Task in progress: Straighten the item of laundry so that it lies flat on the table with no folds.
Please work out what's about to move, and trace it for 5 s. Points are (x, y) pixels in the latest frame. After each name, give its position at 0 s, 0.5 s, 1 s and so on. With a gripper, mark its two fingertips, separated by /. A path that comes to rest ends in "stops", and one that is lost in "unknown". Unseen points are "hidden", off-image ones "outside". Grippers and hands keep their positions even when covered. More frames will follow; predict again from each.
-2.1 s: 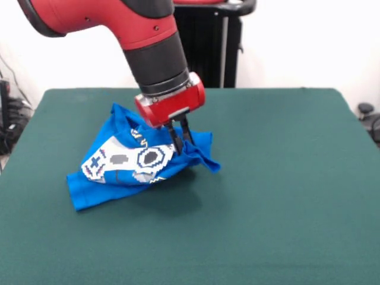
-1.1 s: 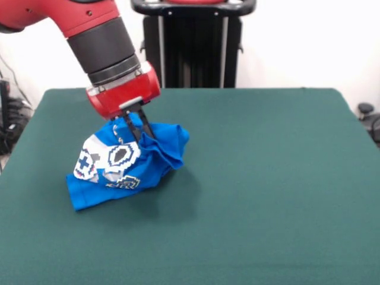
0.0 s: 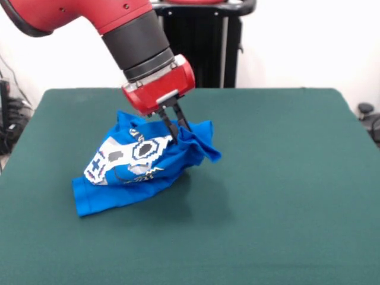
blue printed t-shirt: (140, 163) (178, 174) (240, 182) (288, 177) (287, 164) (288, 153) (292, 139) (282, 115) (275, 108) (229, 99) (184, 93)
gripper: (188, 139)/(188, 139) (225, 136)/(225, 136) (290, 116)/(290, 116) (339, 88)/(339, 88) (322, 74)/(322, 74) (316, 65)/(316, 65) (324, 43)/(324, 43) (323, 11)/(323, 11) outside outside outside

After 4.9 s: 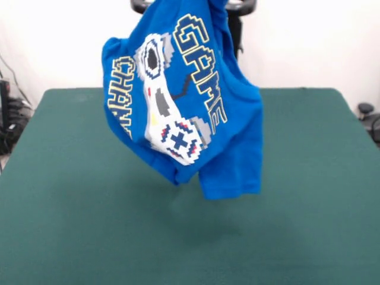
blue printed t-shirt: (184, 93) (183, 94) (129, 108) (111, 150) (99, 186) (61, 217) (16, 248) (10, 244) (21, 237) (27, 228) (37, 220)
gripper: outside outside outside (92, 18)/(92, 18) (93, 48)/(93, 48) (10, 70)/(10, 70) outside outside outside (16, 113)/(16, 113) (41, 106)/(41, 106)

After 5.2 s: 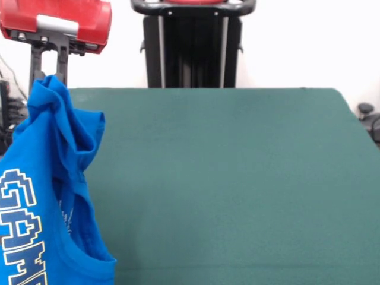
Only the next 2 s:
blue printed t-shirt: (42, 217) (59, 213) (79, 206) (95, 201) (107, 196)
gripper: (51, 106)/(51, 106) (78, 105)/(78, 105) (103, 100)/(103, 100) (125, 95)/(125, 95) (142, 84)/(142, 84)

